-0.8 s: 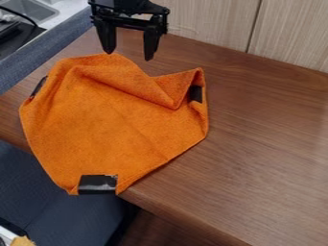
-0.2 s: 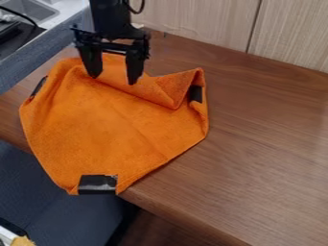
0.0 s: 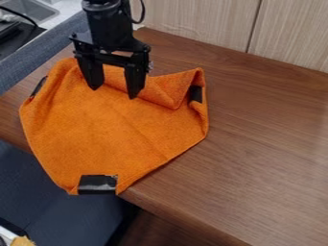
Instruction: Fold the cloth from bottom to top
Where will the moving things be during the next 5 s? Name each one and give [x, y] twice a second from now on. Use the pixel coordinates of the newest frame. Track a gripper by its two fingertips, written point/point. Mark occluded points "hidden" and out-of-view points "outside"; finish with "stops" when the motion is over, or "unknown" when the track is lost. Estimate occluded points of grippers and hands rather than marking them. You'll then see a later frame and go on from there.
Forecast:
orange cloth: [110, 120] [110, 120] [110, 120] [111, 120] [113, 119] [115, 105] [115, 89] [110, 88] [109, 89] [109, 91] [109, 92]
black robot gripper: [95, 90]/[132, 99] [107, 137]/[139, 158] [116, 163]/[140, 185] [126, 174]/[137, 184] [131, 164]/[139, 169] [134, 118]/[141, 122] [127, 66]/[133, 68] [113, 75]/[121, 76] [109, 81]/[117, 82] [98, 71]/[121, 76] [92, 64]/[122, 72]

